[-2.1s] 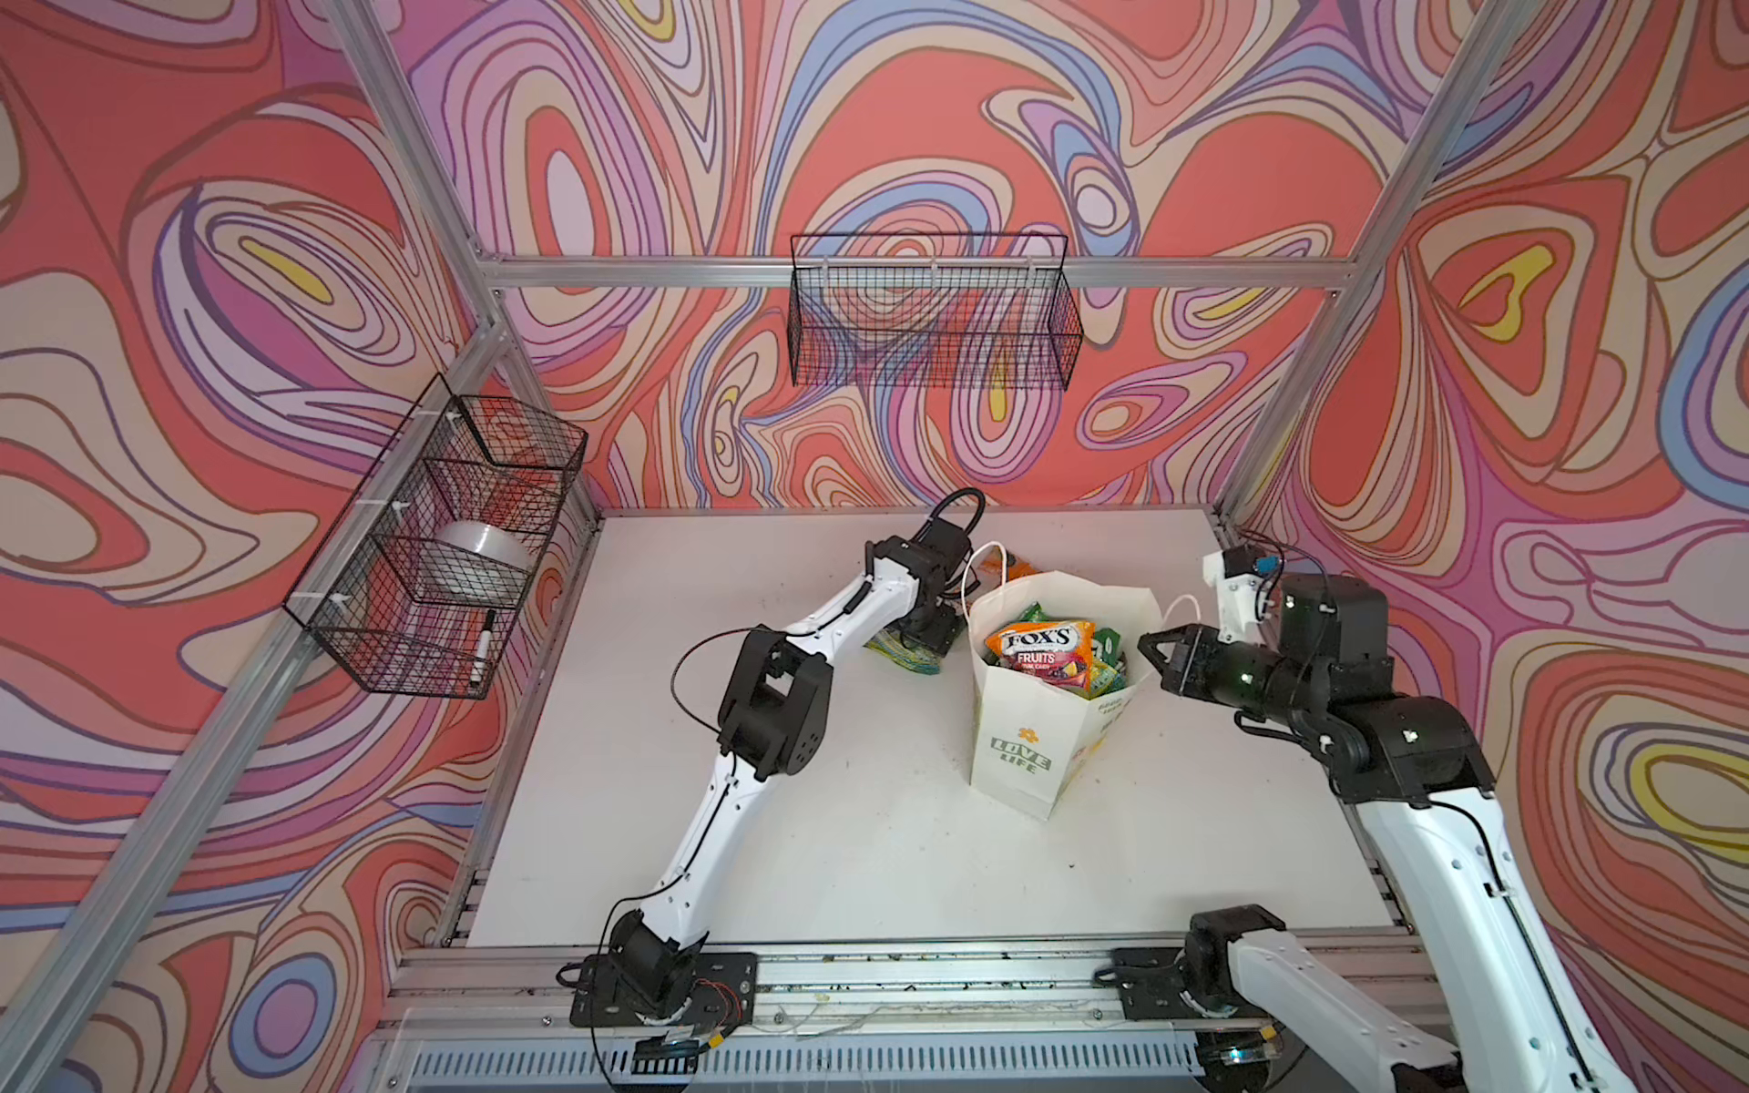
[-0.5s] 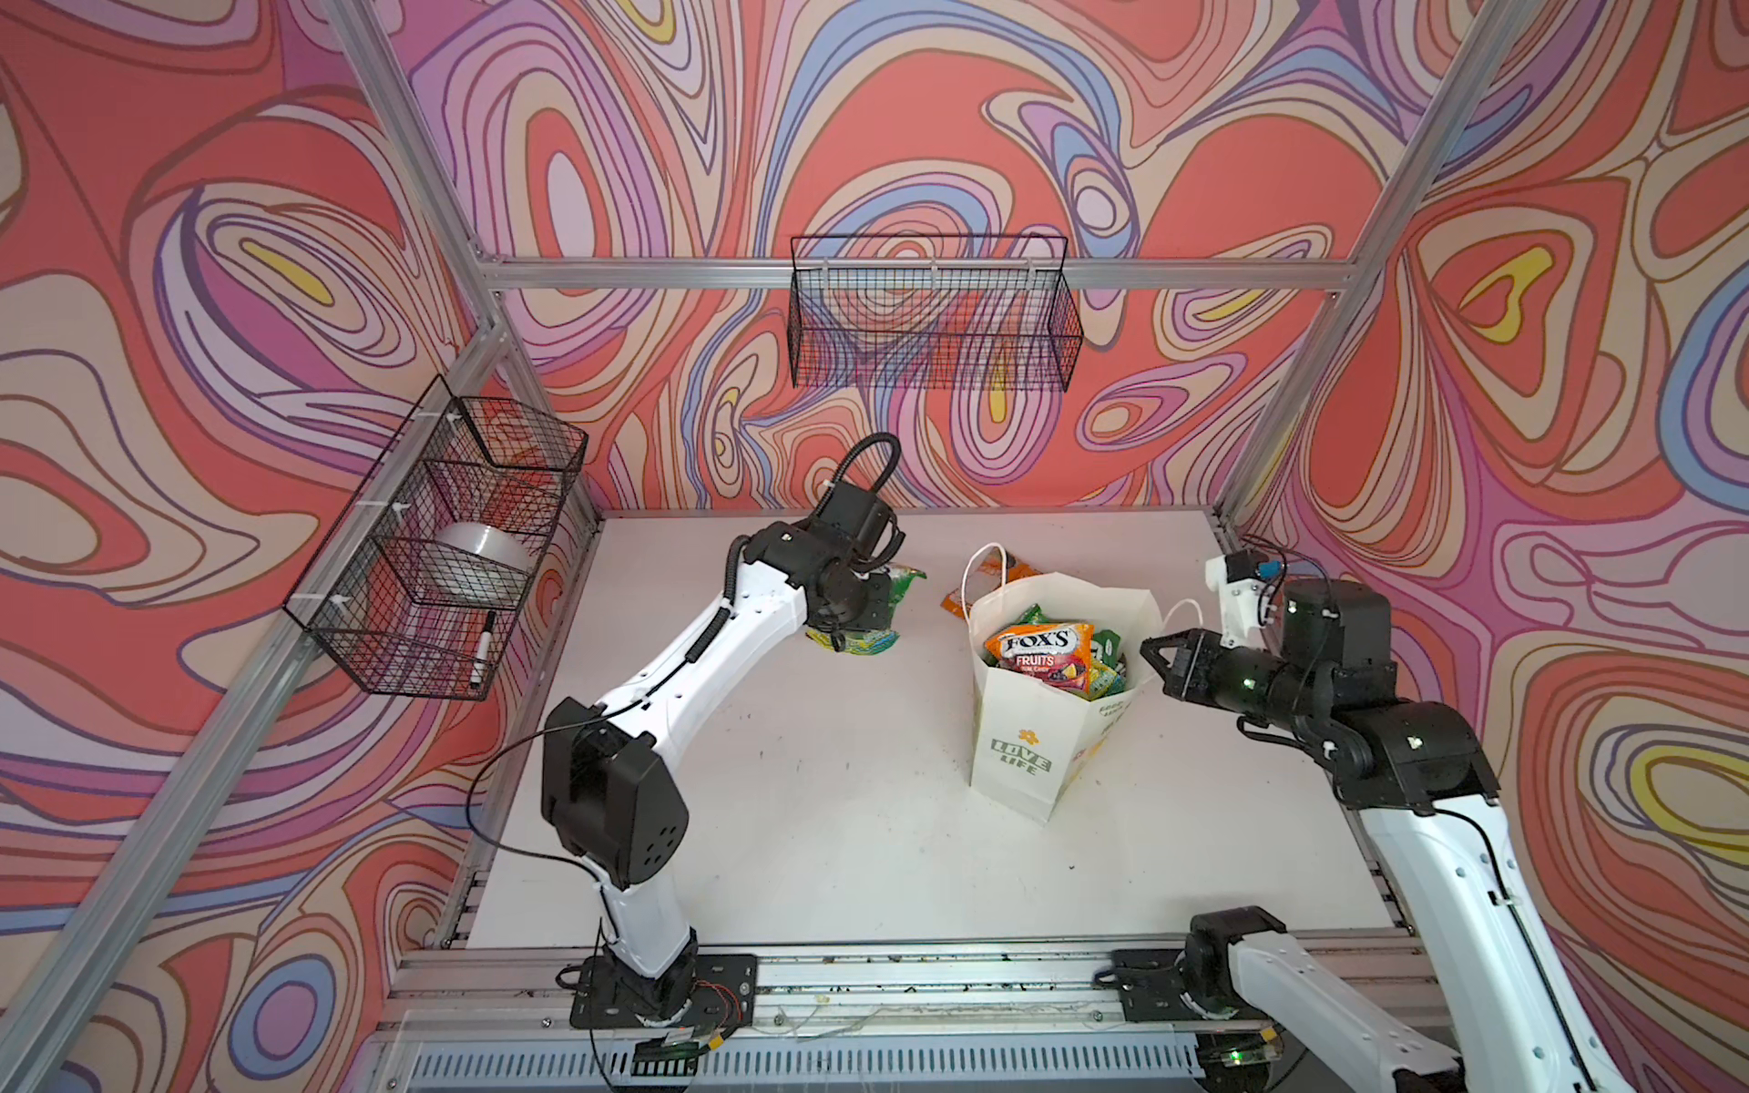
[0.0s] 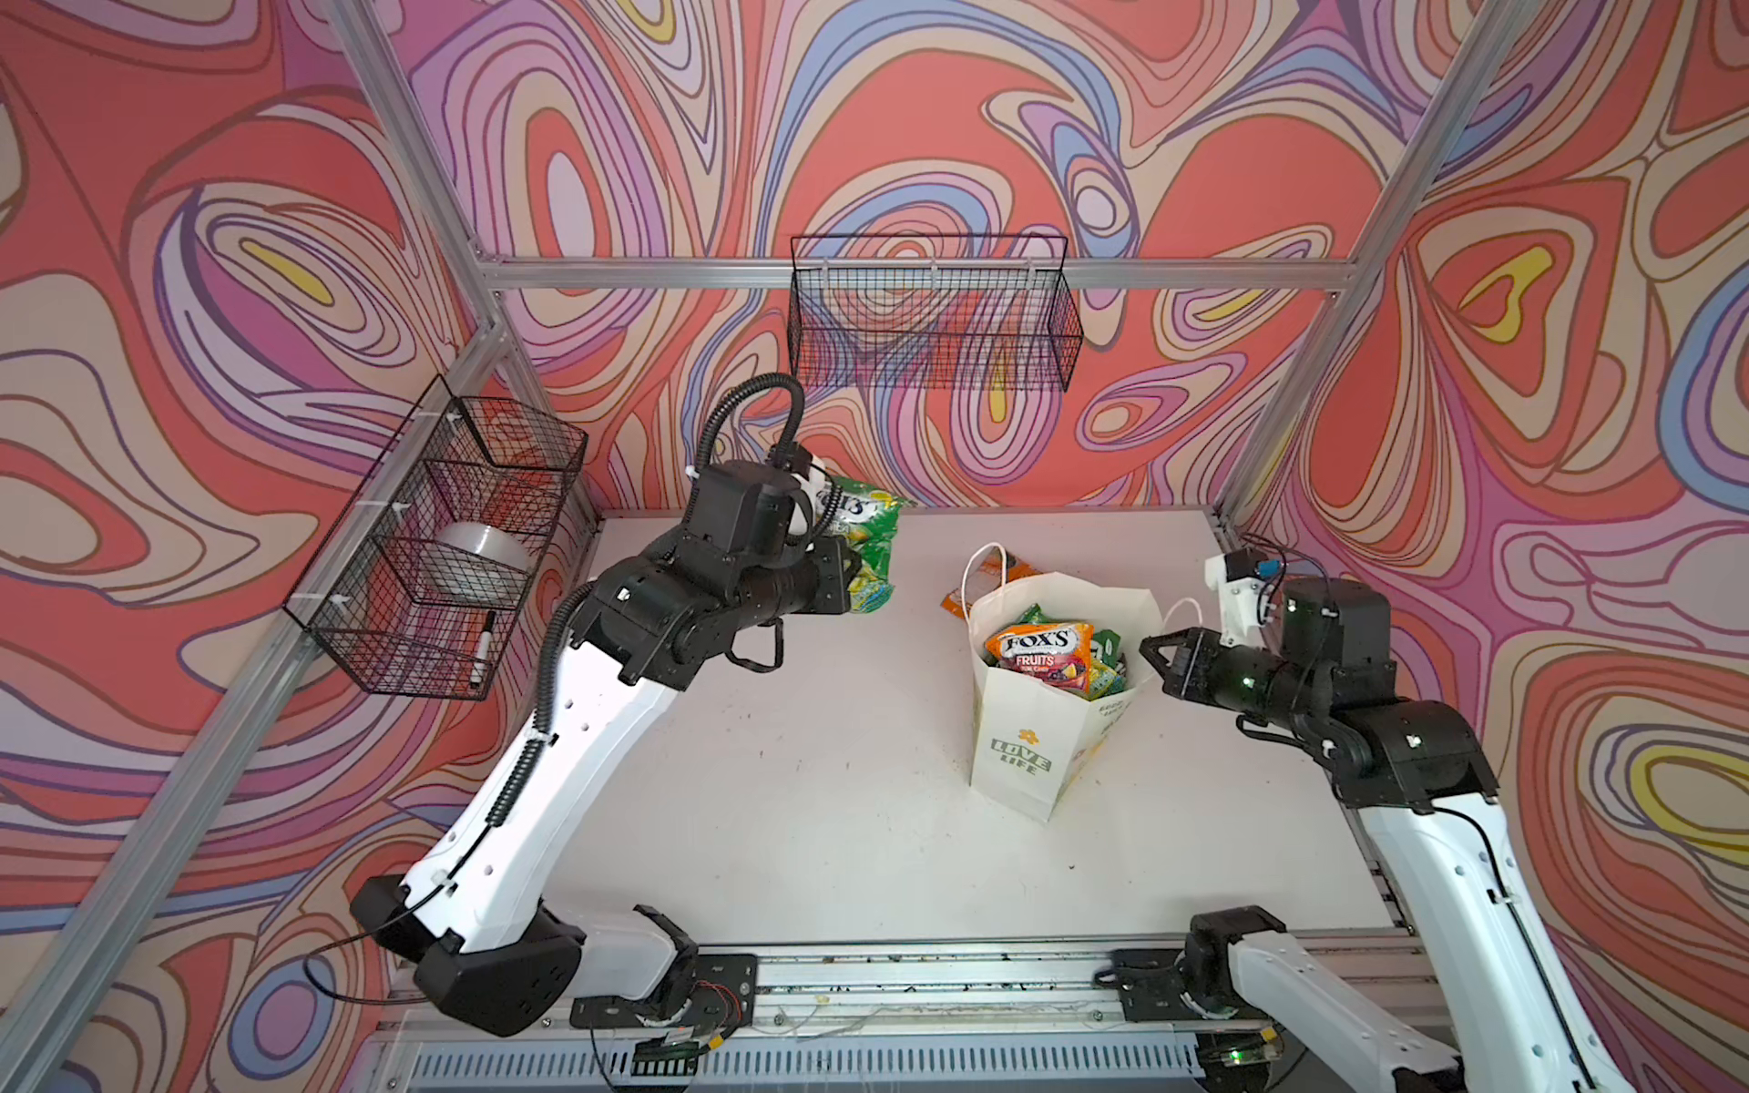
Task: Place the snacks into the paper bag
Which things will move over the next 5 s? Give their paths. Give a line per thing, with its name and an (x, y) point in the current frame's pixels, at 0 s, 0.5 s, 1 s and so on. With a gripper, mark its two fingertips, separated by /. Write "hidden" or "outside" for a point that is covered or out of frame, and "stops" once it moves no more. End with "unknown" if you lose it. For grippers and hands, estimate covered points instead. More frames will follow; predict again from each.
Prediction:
green Fox's candy packet: (858, 546) (1036, 542) (1122, 588) (1122, 629) (1112, 646) (1107, 653) (1104, 653) hidden hidden hidden hidden
robot's left gripper: (848, 562)/(858, 562) (1012, 560)/(1023, 562) (1105, 603)/(1115, 607) (1085, 631)/(1095, 636) (1070, 650)/(1082, 656) (1058, 656)/(1087, 671) (1054, 605)/(1106, 629) (1107, 614)/(1153, 638) (1081, 658)/(1121, 679) (1096, 638)/(1148, 665) (1004, 550)/(1088, 601)

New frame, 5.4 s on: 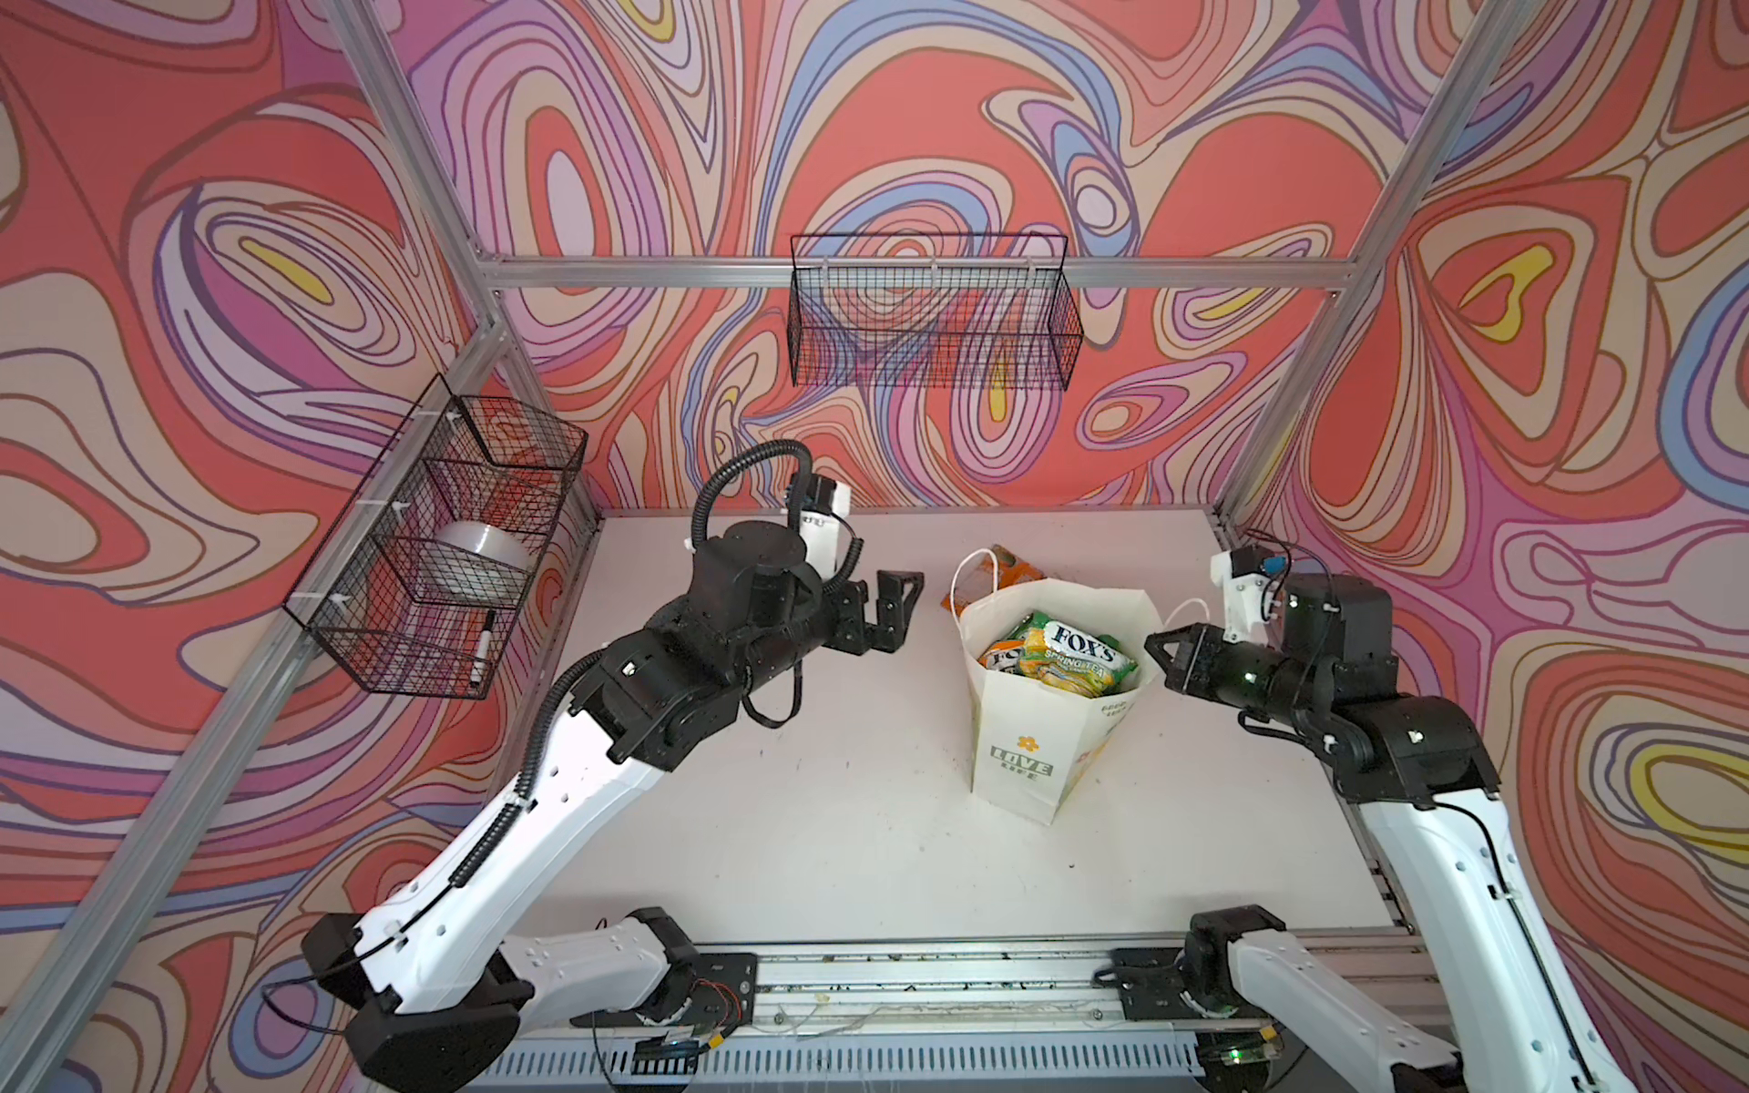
green Fox's candy packet: (1063, 656) (1075, 665) (1085, 672) (1085, 672) (1085, 672) (1085, 672) (1085, 672) (1072, 657) (923, 602) (864, 639) (867, 639)
white paper bag: (1052, 697) (1066, 706) (1077, 713) (1077, 713) (1075, 713) (1074, 713) (1074, 713) (1059, 700) (917, 651) (872, 675) (874, 673)
robot's left gripper: (839, 565)/(919, 580) (861, 607)/(922, 601) (917, 603)/(970, 606) (928, 610)/(967, 608) (930, 612)/(981, 600) (935, 520)/(1004, 535) (978, 629)/(1033, 652) (976, 625)/(977, 626) (853, 575)/(854, 575) (809, 641)/(810, 641) (815, 642)/(816, 642)
robot's right gripper: (1149, 641)/(1149, 641) (1162, 649)/(1162, 649) (1173, 651)/(1173, 651) (1169, 647)/(1169, 647) (1160, 639)/(1160, 639) (1153, 633)/(1153, 633) (1153, 633)/(1153, 633) (1126, 615)/(1126, 615) (990, 548)/(990, 548) (910, 572)/(922, 573) (1010, 518)/(1076, 522)

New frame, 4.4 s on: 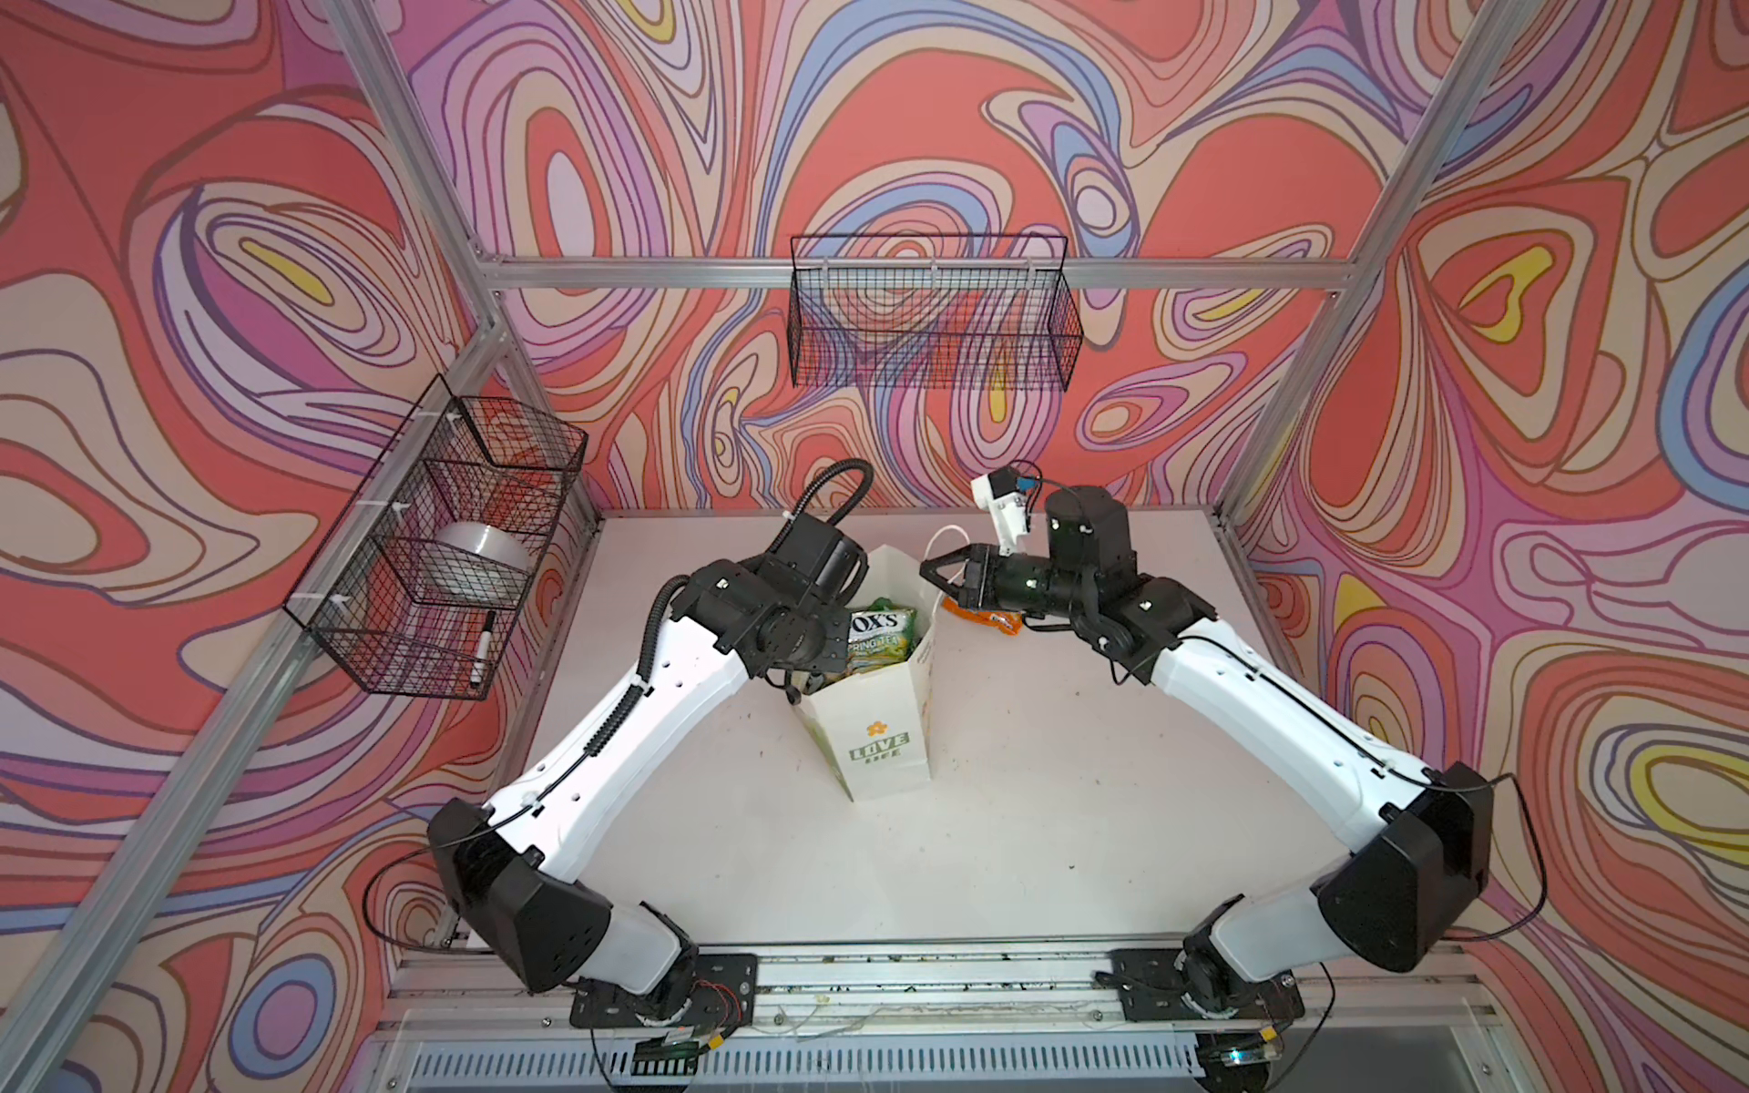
orange snack packet: (1000, 590) (1000, 590) (1000, 590) (999, 590) (991, 587) (985, 596) (987, 609) (1029, 520) (921, 402) (843, 559) (856, 603)
robot's left gripper: (814, 643)/(816, 643) (815, 643)/(817, 643) (780, 642)/(781, 642) (786, 640)/(787, 640) (793, 638)/(794, 638) (795, 638)/(796, 638) (796, 638)/(797, 638) (801, 639)/(802, 639) (803, 640)/(804, 640) (773, 639)/(773, 639) (767, 639)/(768, 638)
robot's right gripper: (921, 568)/(922, 568) (972, 536)/(1032, 537) (1060, 544)/(1115, 571) (1020, 563)/(1057, 597) (1005, 553)/(1036, 580) (999, 572)/(1007, 580) (1012, 572)/(1012, 572) (1088, 474)/(1088, 474) (955, 355)/(955, 355) (846, 520)/(846, 520) (859, 553)/(859, 553)

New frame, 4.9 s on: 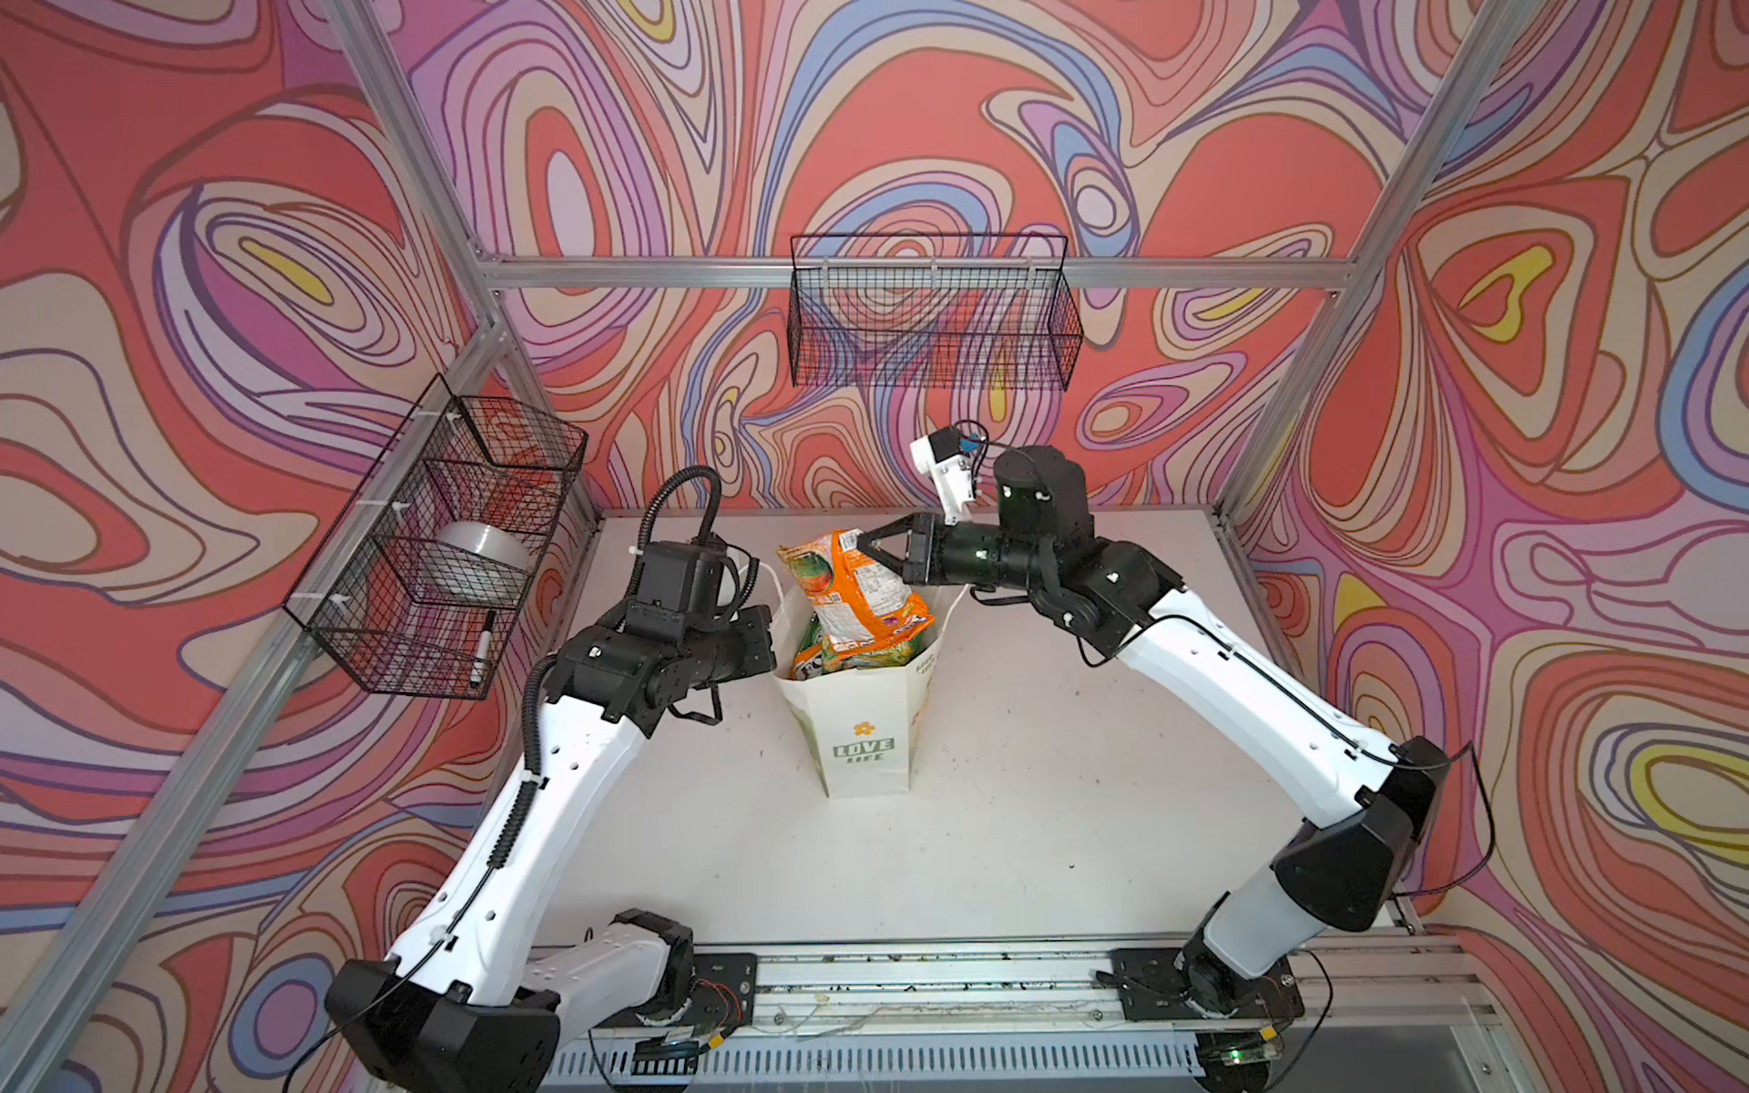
green Fox's candy packet: (866, 650) hidden hidden hidden hidden hidden (874, 653) (874, 653) (874, 653) (884, 643) (923, 607)
white paper bag: (864, 675) (864, 678) (864, 678) (864, 678) (864, 678) (866, 678) (867, 678) (869, 678) (869, 678) (881, 670) (927, 643)
orange snack packet: (858, 596) (850, 634) (851, 642) (844, 646) (850, 647) (864, 645) (867, 644) (869, 642) (869, 642) (878, 632) (917, 598)
robot's left gripper: (766, 638)/(767, 638) (768, 639)/(769, 638) (770, 637)/(772, 637) (772, 638)/(773, 637) (774, 638)/(775, 638) (775, 636)/(776, 636) (776, 635)/(777, 635) (776, 635)/(777, 635) (777, 635)/(777, 635) (788, 629)/(789, 628) (861, 576)/(862, 575)
robot's right gripper: (860, 542)/(860, 542) (862, 594)/(862, 594) (866, 607)/(895, 606) (815, 600)/(844, 588) (817, 651)/(834, 646) (832, 624)/(865, 627) (829, 614)/(877, 621) (933, 502)/(1013, 498) (939, 595)/(1008, 592) (963, 583)/(963, 583) (979, 509)/(979, 509)

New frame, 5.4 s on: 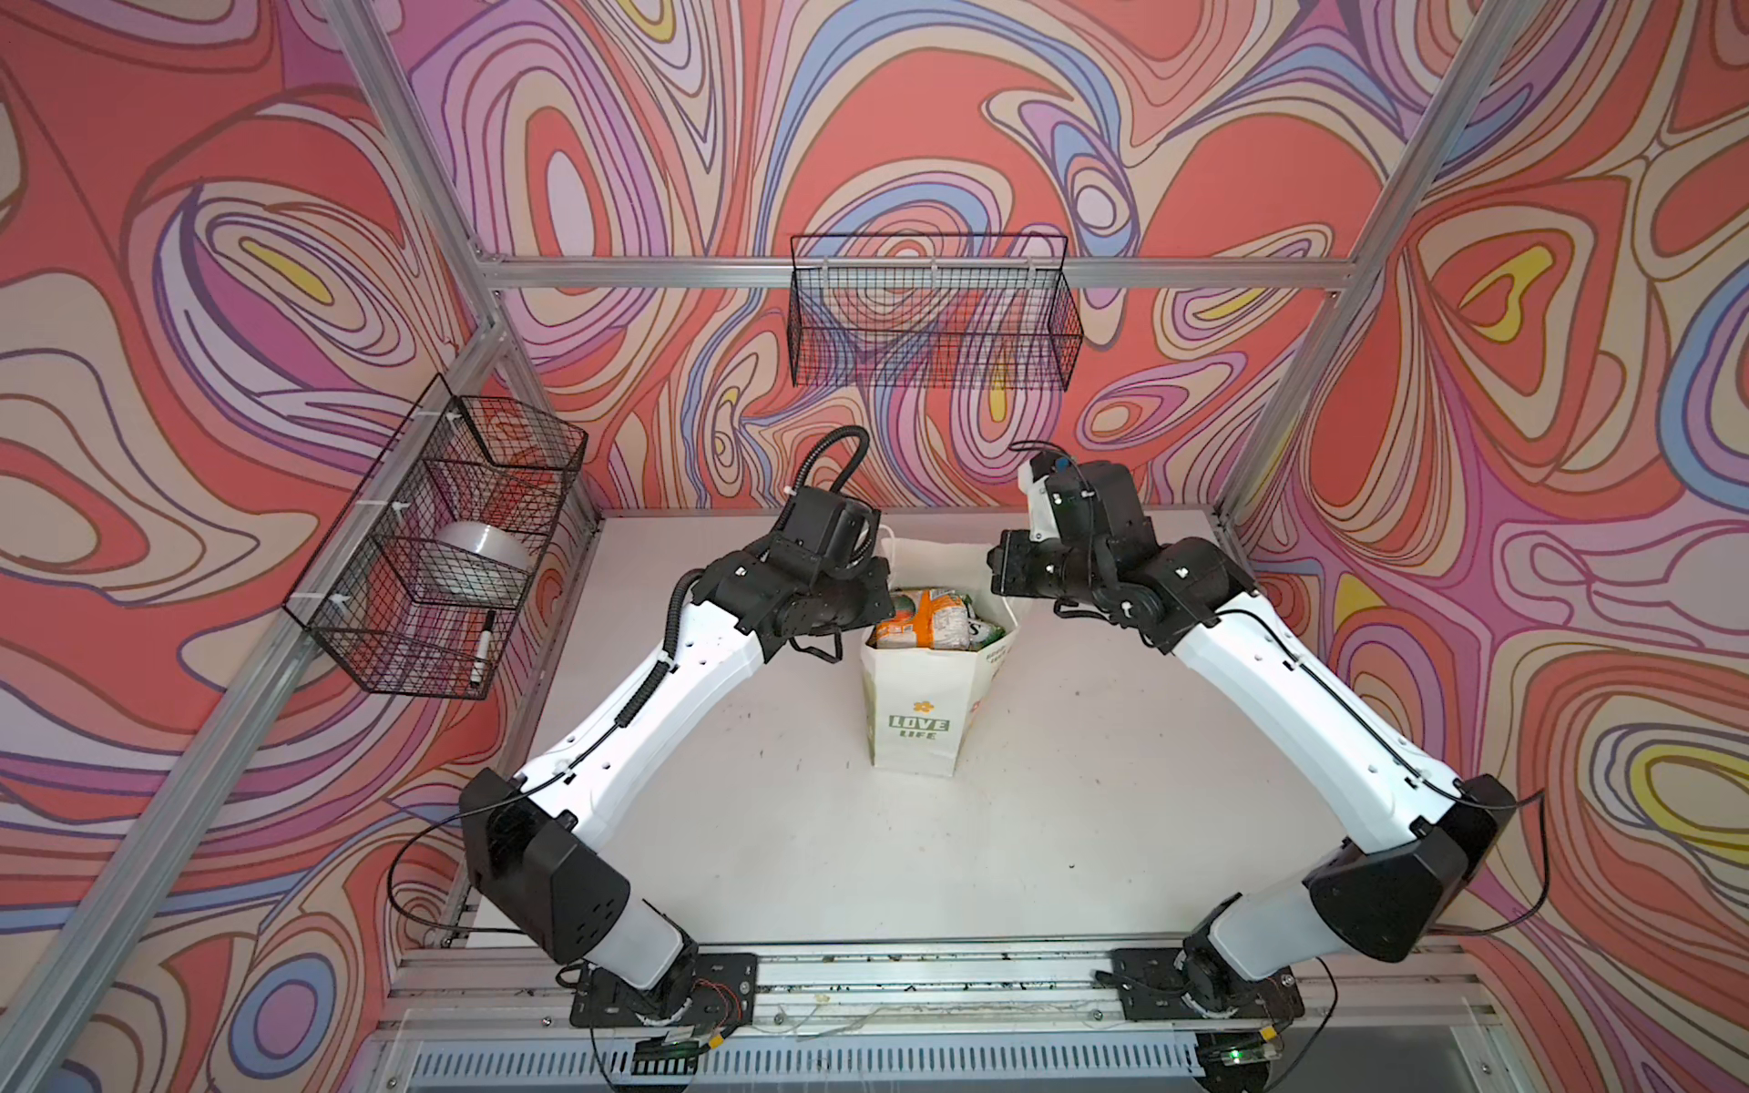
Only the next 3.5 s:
robot's left gripper: (882, 597)/(884, 597) (832, 584)/(901, 567) (764, 569)/(844, 558) (655, 687)/(736, 665) (591, 719)/(661, 681) (612, 695)/(680, 670) (652, 668)/(719, 657) (662, 664)/(729, 658)
robot's right gripper: (992, 556)/(992, 556) (966, 536)/(1031, 546) (1024, 508)/(1095, 523) (1094, 559)/(1174, 575) (1137, 603)/(1204, 628) (1138, 602)/(1203, 625) (1127, 622)/(1192, 637) (1097, 637)/(1158, 640)

